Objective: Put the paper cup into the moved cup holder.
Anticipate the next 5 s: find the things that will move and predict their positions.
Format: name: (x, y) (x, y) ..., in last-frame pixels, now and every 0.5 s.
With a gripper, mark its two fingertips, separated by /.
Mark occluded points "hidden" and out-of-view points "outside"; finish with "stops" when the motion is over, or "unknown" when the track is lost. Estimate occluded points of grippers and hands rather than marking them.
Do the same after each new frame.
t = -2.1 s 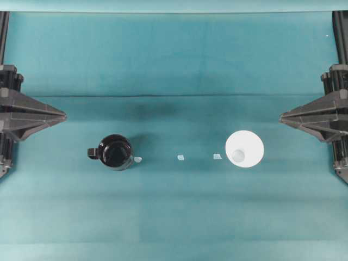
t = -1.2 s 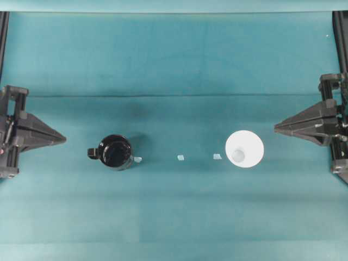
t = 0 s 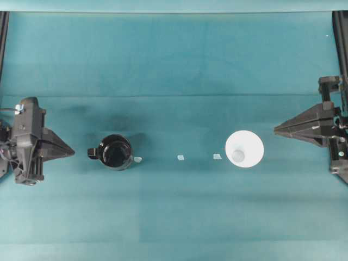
black cup holder with handle: (114, 152) (114, 152) (114, 152) (114, 152) (114, 152) (114, 152) (114, 151) (125, 147) (143, 145) (172, 145) (177, 144)
robot's left gripper: (79, 152)/(79, 153) (82, 149)/(82, 156) (86, 138)/(85, 169) (91, 139)/(90, 170) (107, 140)/(106, 171) (106, 141)/(105, 169) (105, 149)/(105, 160) (106, 150)/(105, 158) (131, 145)/(131, 154) (164, 144)/(164, 152) (168, 143)/(168, 151)

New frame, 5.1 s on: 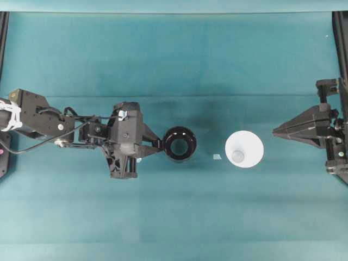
robot's left gripper: (168, 143)/(168, 151) (169, 149)/(168, 157) (169, 149)/(169, 157) (171, 138)/(169, 167) (169, 137)/(167, 169) (152, 130)/(150, 164) (134, 125)/(131, 161) (133, 125)/(130, 160) (131, 125)/(129, 161) (128, 125)/(126, 161) (128, 125)/(126, 161)
robot's right gripper: (277, 132)/(277, 131) (277, 132)/(277, 132) (277, 132)/(277, 131) (277, 132)/(277, 132) (277, 132)/(277, 132) (278, 133)/(278, 132) (276, 129)/(276, 128) (270, 151)/(280, 123) (258, 153)/(271, 123) (249, 153)/(265, 125) (246, 143)/(260, 122)

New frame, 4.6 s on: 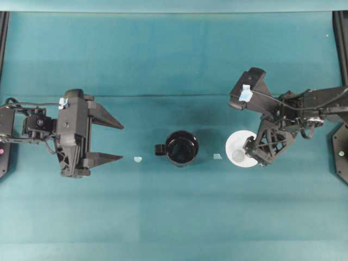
white paper cup: (244, 149) (245, 148) (248, 148) (239, 130) (205, 127) (188, 132) (185, 138) (183, 142) (183, 143) (181, 144) (181, 146)
robot's right gripper: (248, 153)/(265, 125) (246, 142)/(259, 123) (257, 137)/(258, 136) (247, 116)/(248, 115) (207, 113)/(208, 112) (195, 119)/(196, 118) (190, 127)/(191, 126) (190, 129)/(190, 128) (190, 130)/(191, 130) (188, 131)/(188, 130) (185, 137)/(192, 126)

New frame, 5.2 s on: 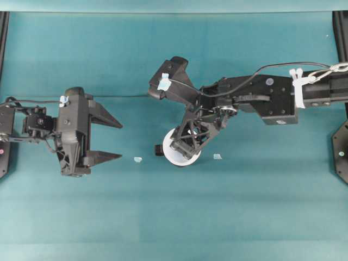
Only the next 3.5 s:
robot's right gripper: (180, 144)/(196, 119) (178, 144)/(196, 118) (187, 144)/(204, 117) (189, 145)/(203, 115) (197, 145)/(202, 111) stops

